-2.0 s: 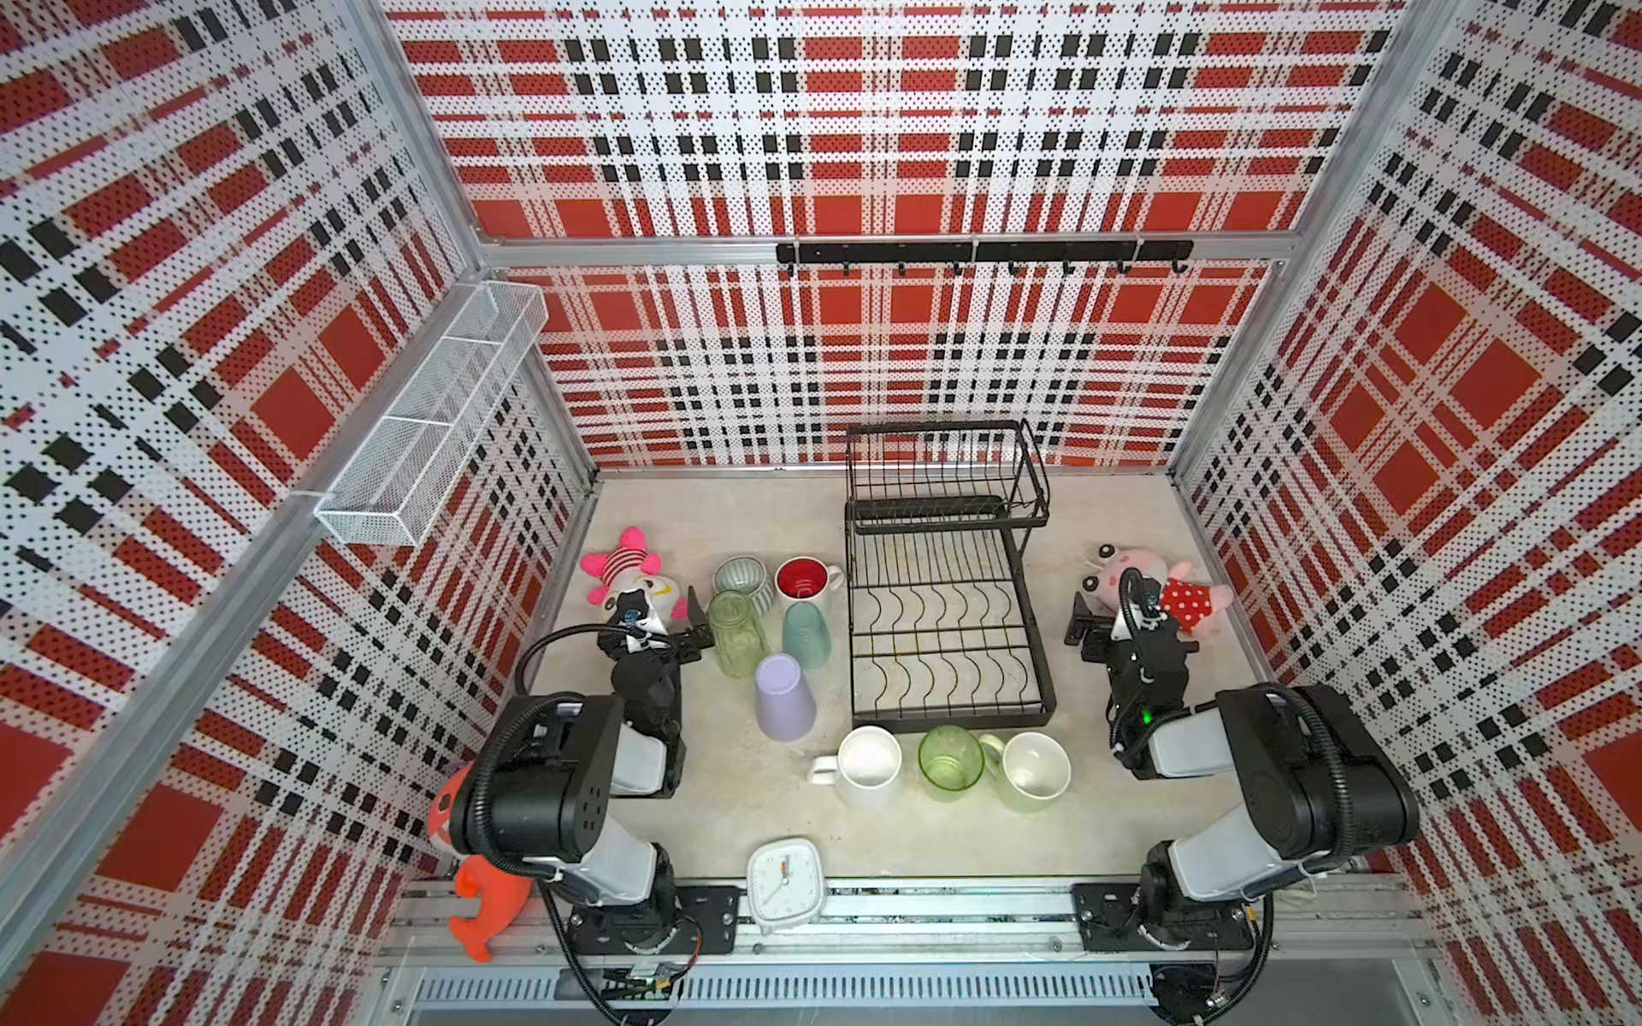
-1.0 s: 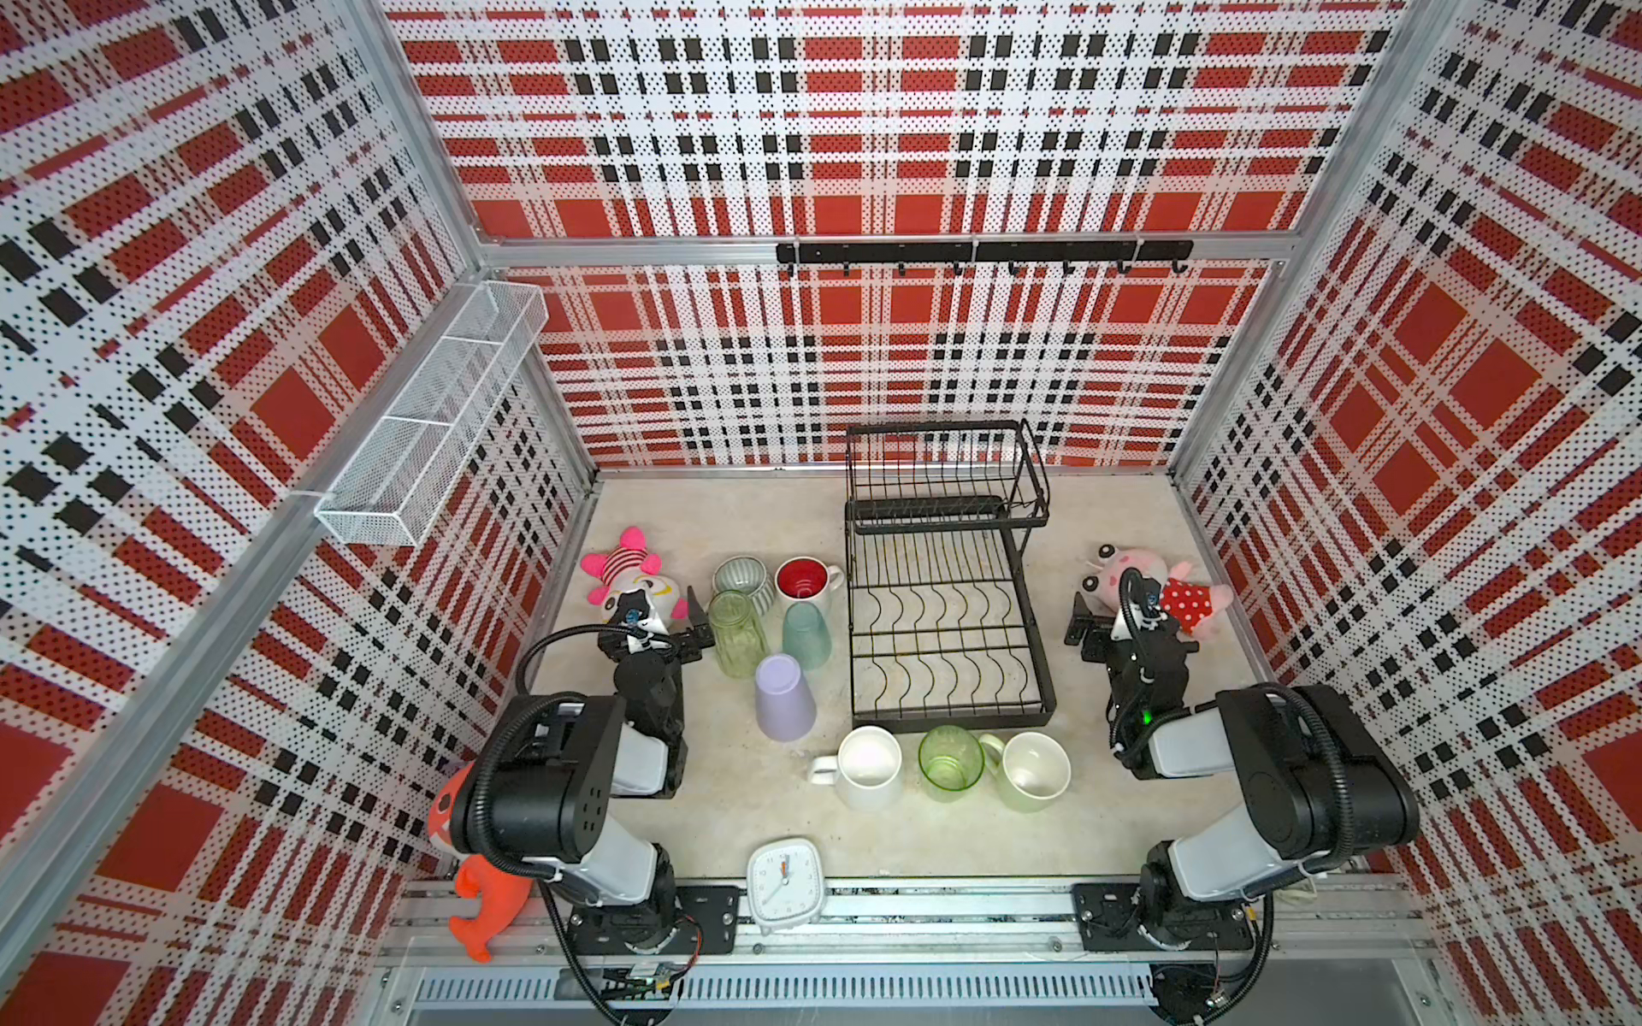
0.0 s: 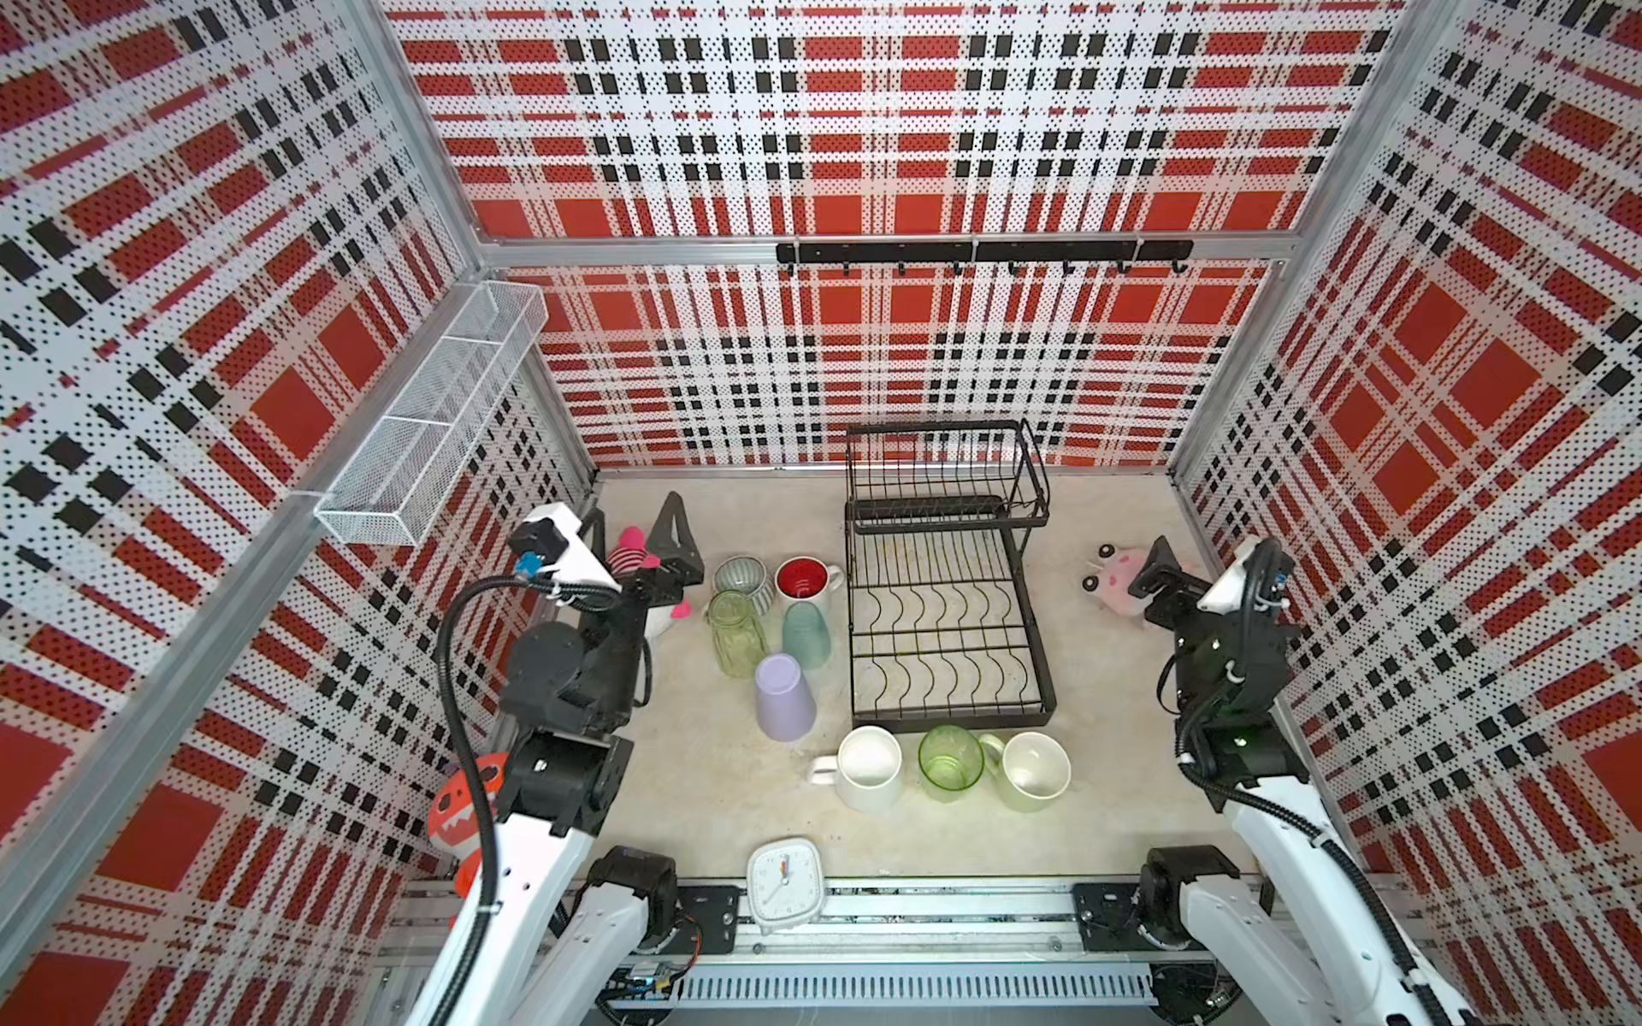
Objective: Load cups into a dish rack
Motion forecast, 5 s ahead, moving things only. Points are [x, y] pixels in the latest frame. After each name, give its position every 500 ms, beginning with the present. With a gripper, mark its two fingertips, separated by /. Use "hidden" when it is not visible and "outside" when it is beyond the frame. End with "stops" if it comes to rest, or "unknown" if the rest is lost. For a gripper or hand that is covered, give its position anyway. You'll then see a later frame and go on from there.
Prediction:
robot's left gripper: [603, 512]/[678, 497] [652, 613]/[709, 596] [663, 635]/[717, 613] [668, 637]/[723, 615] [670, 637]/[726, 616] [665, 640]/[721, 616] [670, 641]/[724, 616] [672, 640]/[725, 615] [659, 640]/[710, 611] stops
robot's right gripper: [1159, 540]/[1231, 569] [934, 626]/[981, 603] [851, 726]/[884, 691] [860, 730]/[892, 695] [865, 745]/[893, 713] [873, 734]/[884, 719] [874, 733]/[882, 720] [874, 716]/[878, 711] [877, 745]/[895, 721] [882, 752]/[895, 737] [887, 758]/[896, 746]

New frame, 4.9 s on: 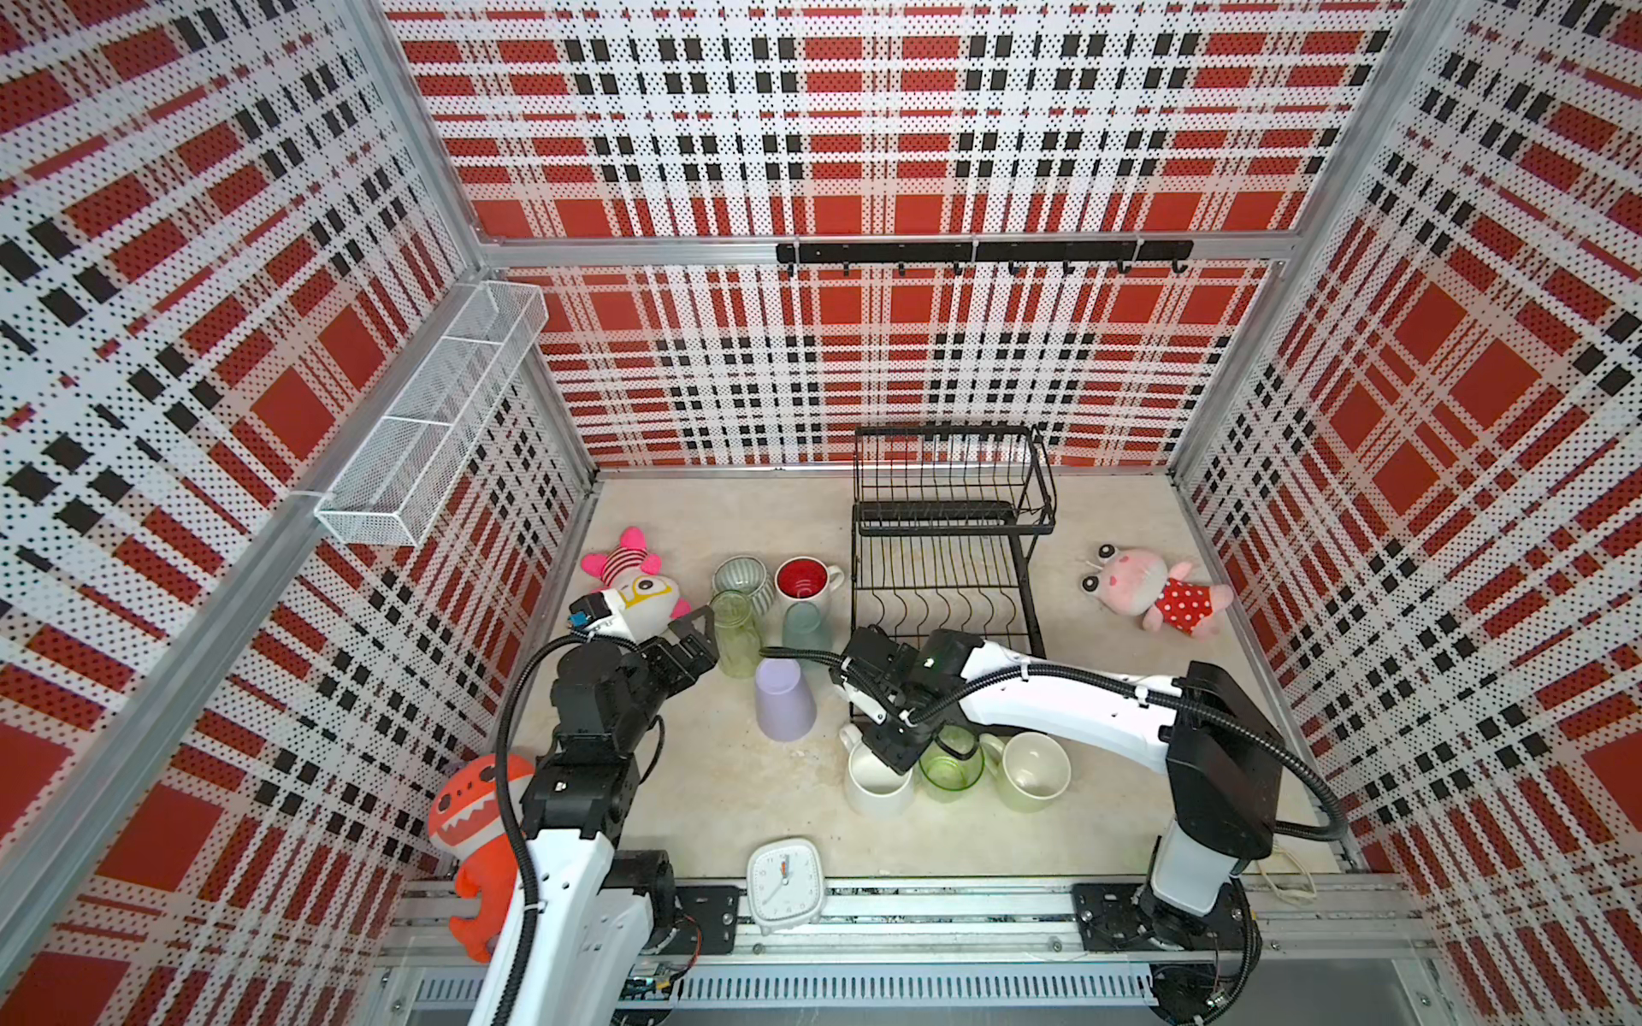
white mug: [877, 775] [868, 782] [870, 739] [893, 660] [906, 644] [907, 684] [900, 682] [897, 680] [893, 678] [876, 663] [884, 657]
robot's left gripper: [659, 640]/[709, 611] [659, 642]/[708, 612] [681, 620]/[724, 596] [762, 592]/[794, 575] [826, 564]/[848, 569] [872, 594]/[887, 605] [892, 617]/[900, 621] [899, 615]/[901, 617] [883, 608]/[886, 606] [847, 609]/[852, 604] [840, 615]/[846, 608]
robot's right gripper: [885, 757]/[897, 743] [885, 764]/[890, 757] [875, 737]/[880, 731] [926, 645]/[932, 641] [932, 641]/[935, 638] [920, 670]/[921, 666] [912, 666]/[912, 662] [909, 672]/[909, 668] [903, 664]/[908, 651] [925, 652]/[945, 633] [959, 641]/[994, 617]

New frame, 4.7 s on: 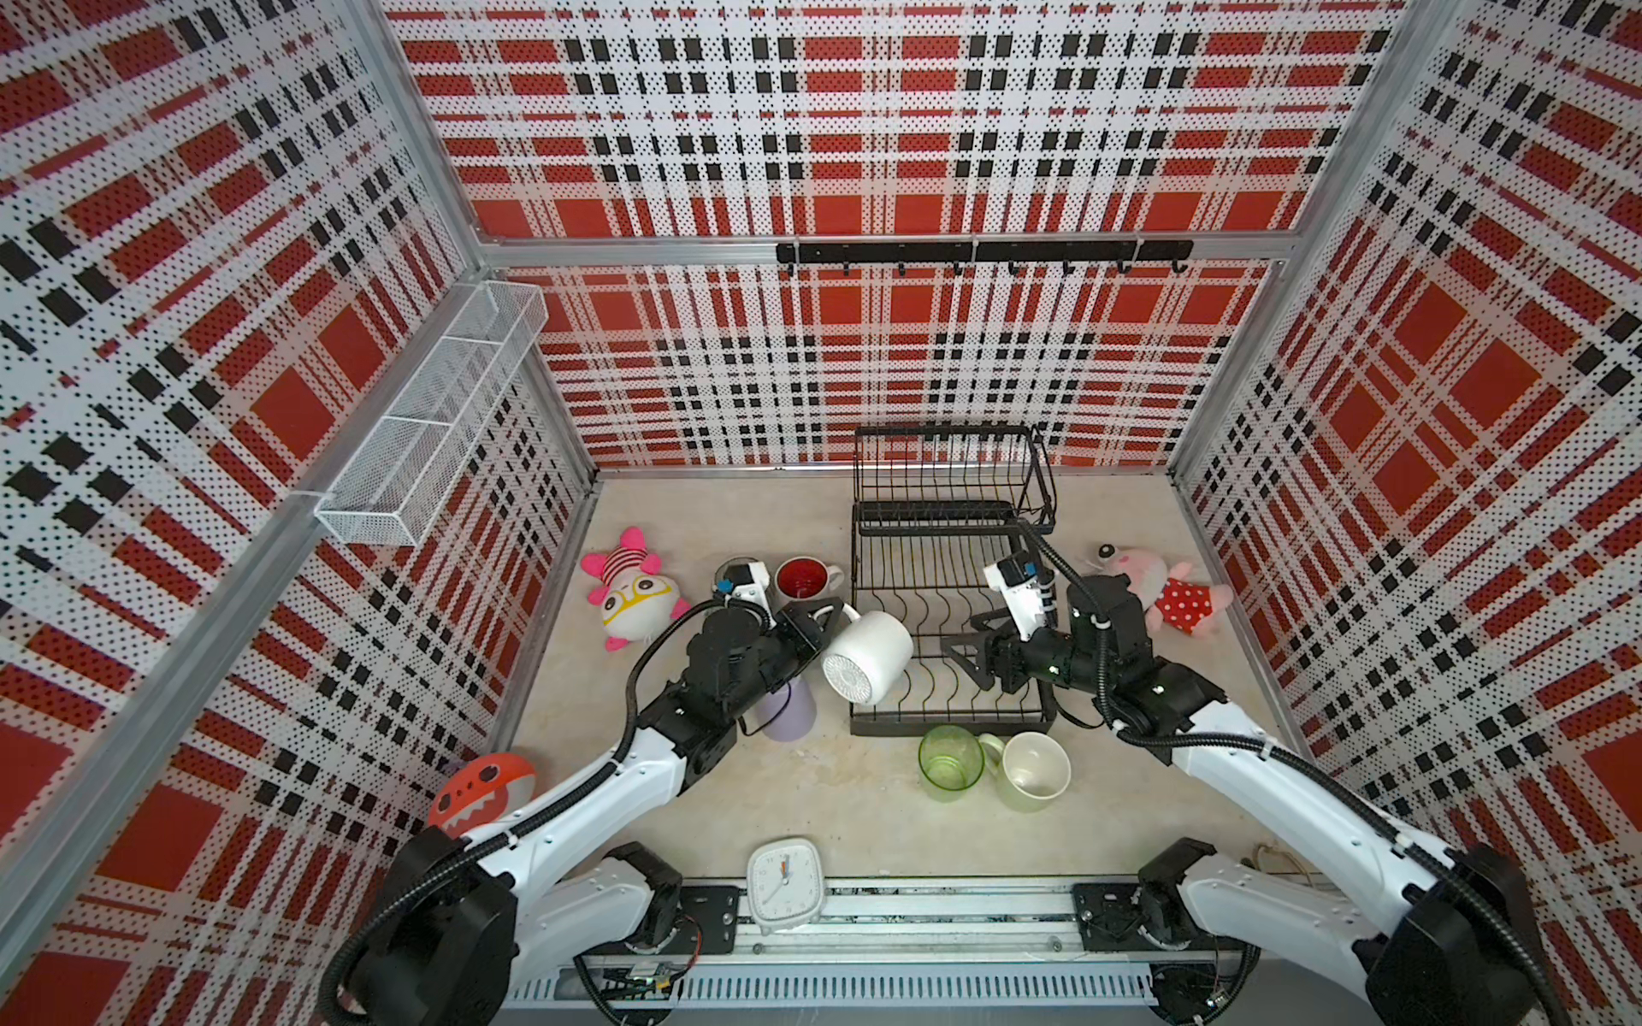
white mug: [867, 657] [896, 657] [919, 658] [924, 667] [925, 669] [922, 663] [919, 659] [919, 659] [916, 652] stops
robot's left gripper: [836, 609]/[841, 603] [857, 607]/[863, 598] [870, 642]/[874, 631] [877, 649]/[881, 638] [876, 657]/[878, 646] [869, 657]/[870, 646] [871, 657]/[872, 646] [872, 655]/[873, 644] [875, 656]/[875, 632] [865, 652]/[866, 629] [847, 648]/[850, 596]
robot's right gripper: [943, 644]/[972, 622] [947, 664]/[981, 632] [961, 651]/[1001, 623] [955, 675]/[994, 647] [952, 674]/[994, 653] [935, 665]/[979, 649] [922, 649]/[957, 633] [925, 644]/[949, 634] [924, 634]/[946, 626] [918, 644]/[941, 635] [911, 646]/[934, 637]

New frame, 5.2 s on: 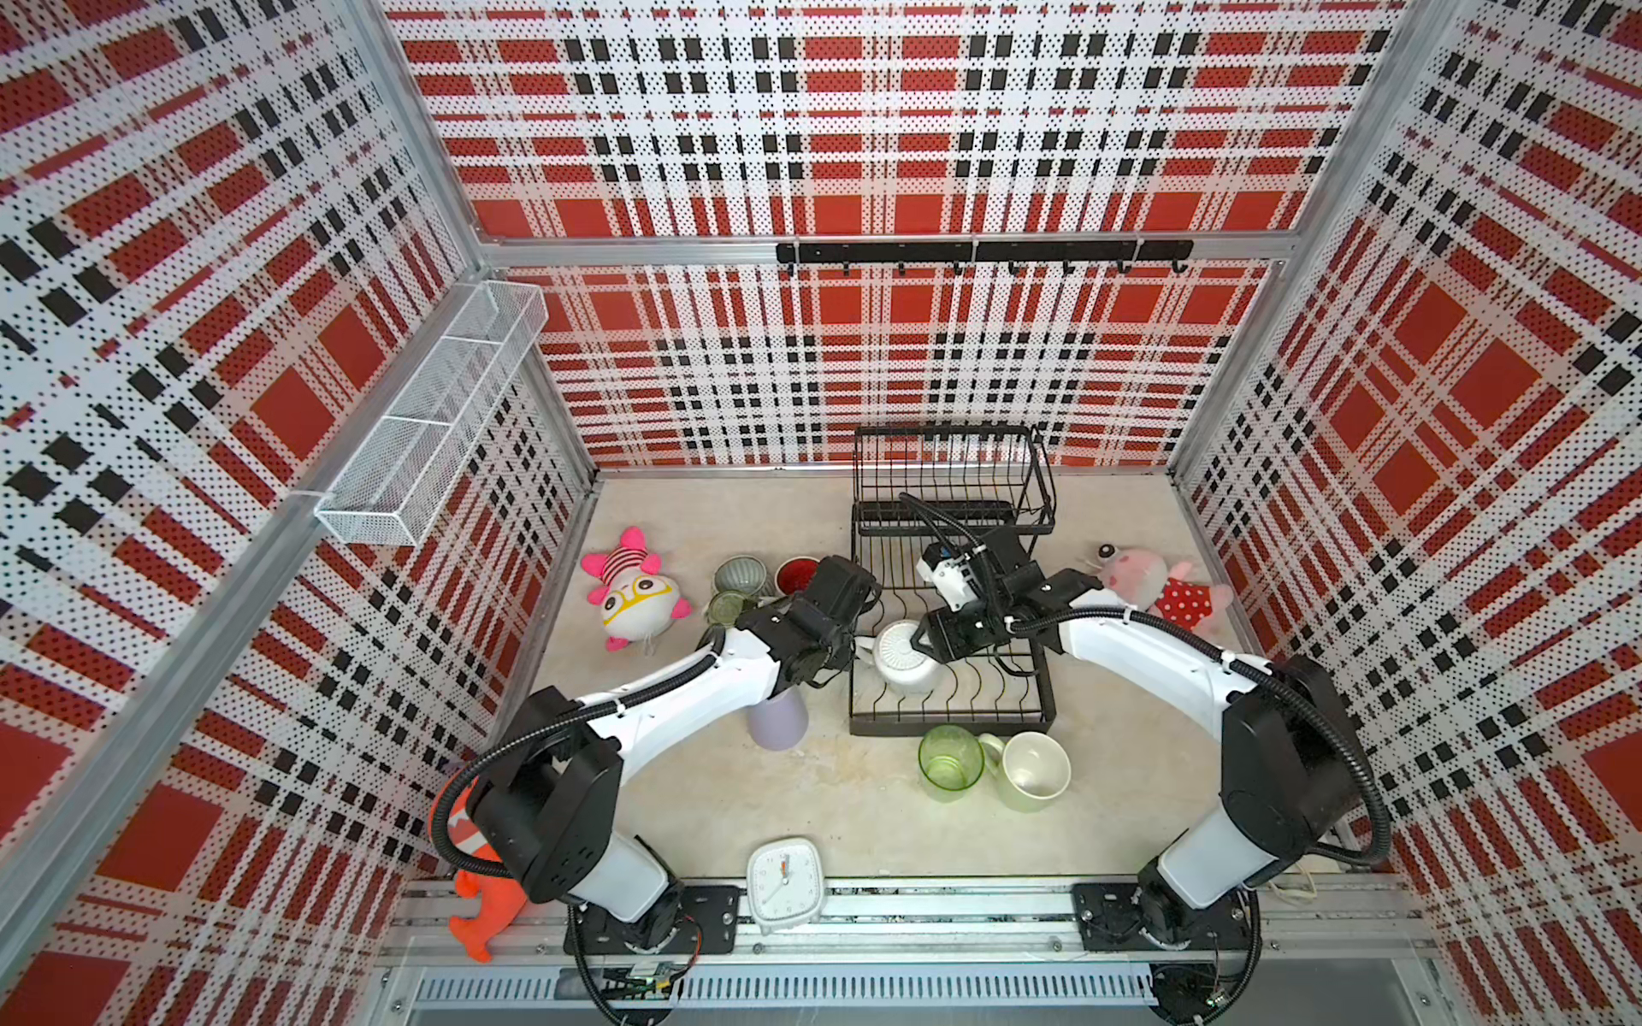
robot's left gripper: [836, 637]/[843, 585] [822, 627]/[840, 578] [727, 594]/[750, 545] [631, 624]/[661, 575] [632, 634]/[666, 586] [632, 638]/[666, 590] [632, 640]/[666, 592] [632, 643]/[665, 595] [632, 644]/[666, 596] [642, 642]/[678, 596] [721, 634]/[772, 609]
robot's right gripper: [911, 646]/[934, 637] [925, 656]/[952, 643] [883, 617]/[919, 583] [864, 640]/[892, 602] [866, 650]/[883, 623] [871, 643]/[877, 634] [869, 656]/[875, 647] [855, 648]/[864, 641] [858, 646]/[873, 637] [860, 643]/[889, 624] [920, 685]/[957, 656]

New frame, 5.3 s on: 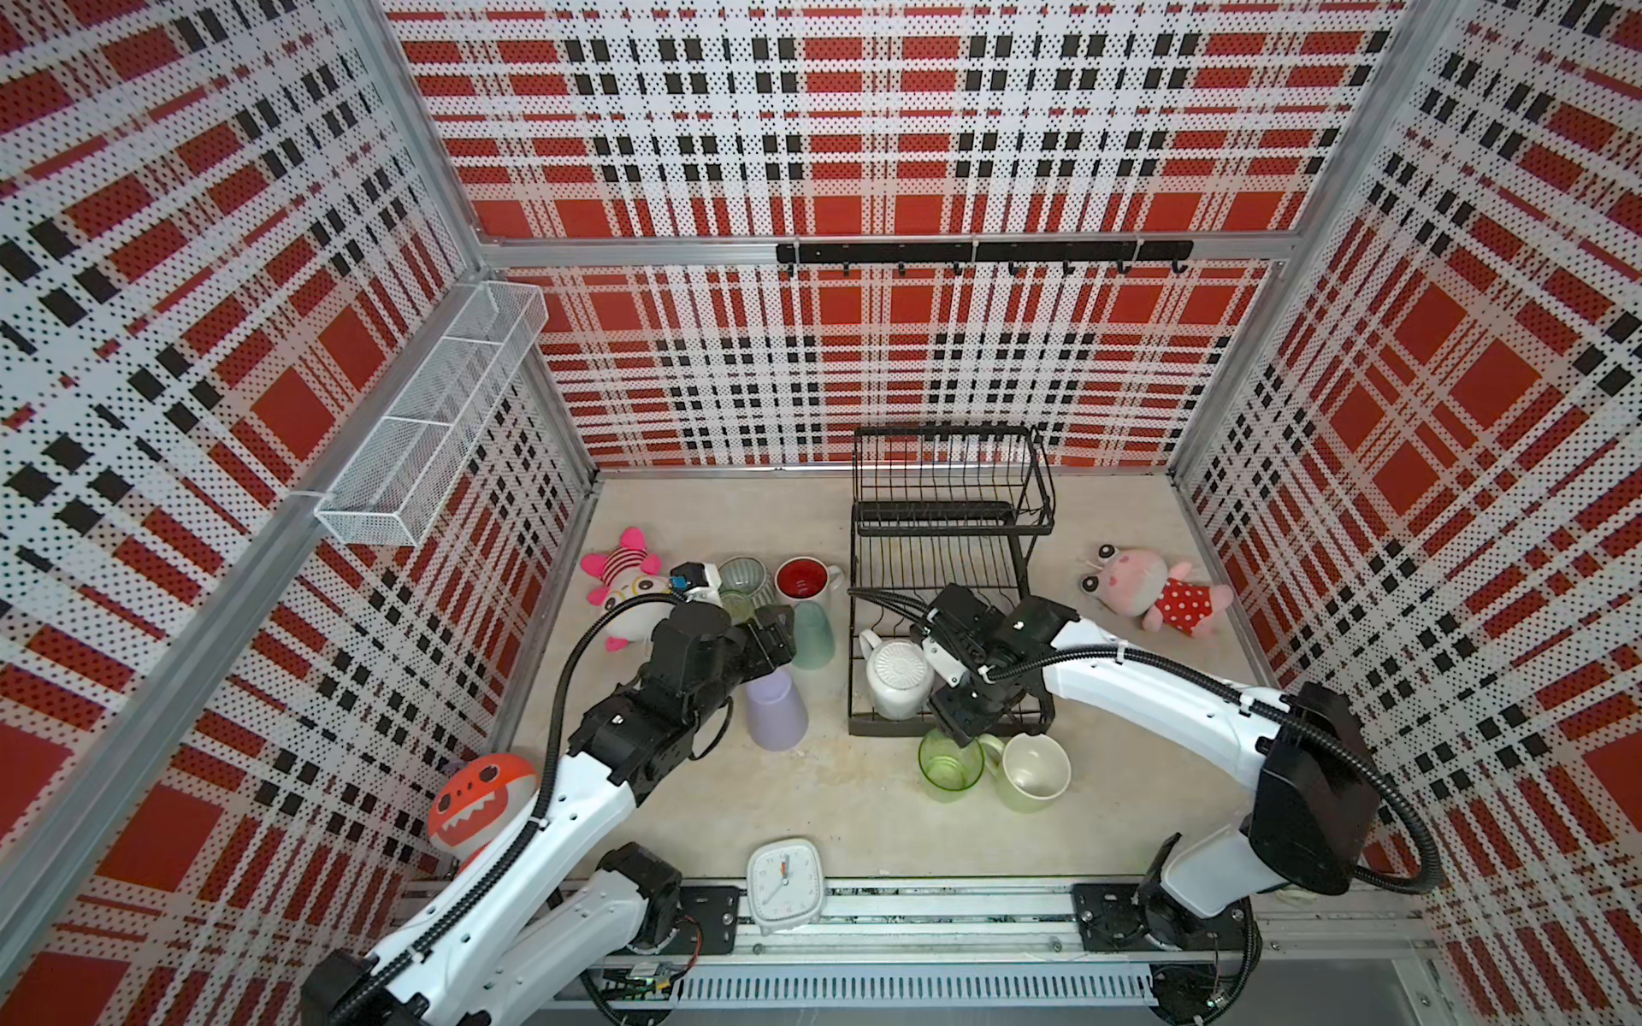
green translucent glass: [949, 762] [949, 762] [931, 769] [906, 772] [935, 686] [963, 614] [966, 617] [968, 619] [970, 612] [957, 609] [939, 617]
robot's left gripper: [739, 631]/[791, 611] [742, 634]/[794, 616] [744, 635]/[795, 617] [750, 632]/[798, 614] [792, 586]/[830, 576] [899, 599]/[929, 588] [935, 597]/[955, 594] [946, 603]/[966, 599] [930, 602]/[950, 593] [948, 609]/[960, 597] [945, 609]/[951, 595]
robot's right gripper: [942, 732]/[975, 706] [942, 741]/[960, 727] [936, 753]/[944, 746] [920, 754]/[923, 750] [949, 639]/[952, 638] [986, 610]/[986, 610] [986, 612]/[985, 612] [980, 618]/[979, 618] [978, 617]/[977, 617] [970, 602]/[970, 602] [959, 611]/[960, 610]

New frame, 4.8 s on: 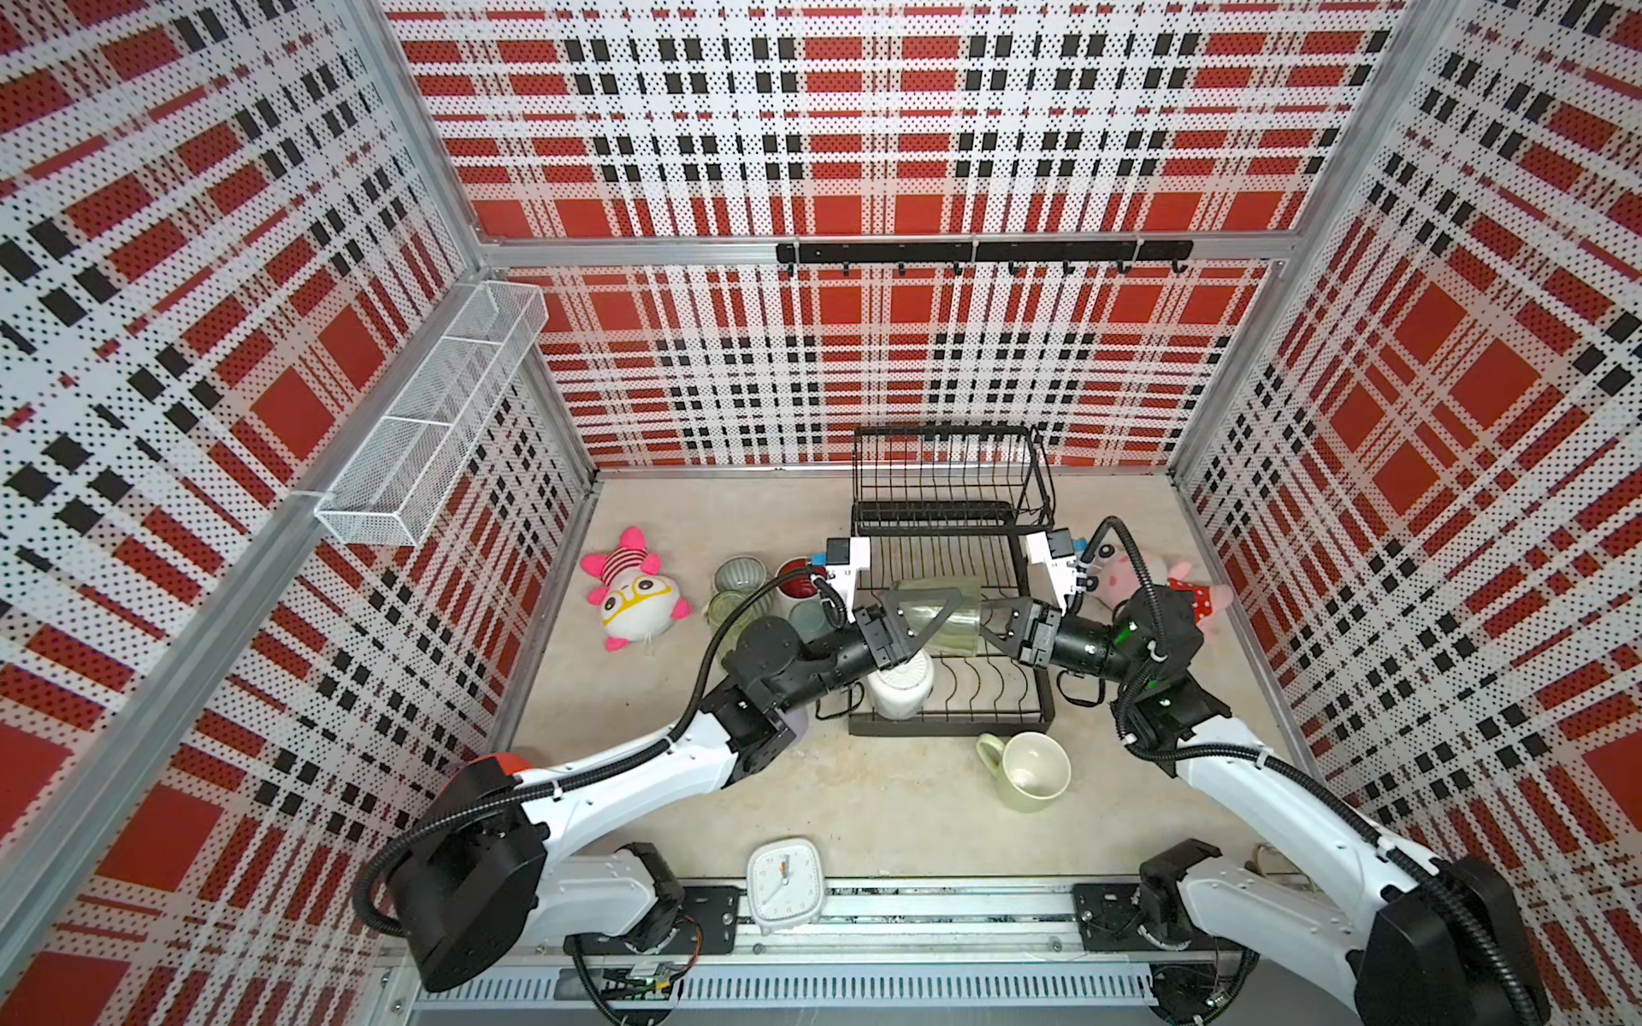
green translucent glass: [942, 616] [936, 618] [959, 615] [981, 611] [1003, 608] hidden hidden hidden hidden [995, 672] [991, 672]
robot's left gripper: [949, 607]/[959, 595] [939, 610]/[942, 596] [931, 608]/[932, 594] [919, 595]/[945, 582] [975, 598]/[1031, 608] [974, 635]/[1027, 658] [959, 651]/[1007, 677] [949, 653]/[1000, 681] [964, 635]/[1026, 666] [916, 597]/[986, 614] [848, 604]/[915, 608]
robot's right gripper: [958, 609]/[958, 609] [960, 611]/[960, 610] [959, 610]/[962, 607] [1013, 595]/[1031, 598] [1097, 603]/[1151, 637] [1105, 612]/[1163, 643] [1095, 615]/[1153, 643] [1070, 625]/[1125, 647] [1042, 648]/[1077, 659] [1025, 658]/[1056, 668] [1006, 664]/[1025, 668]

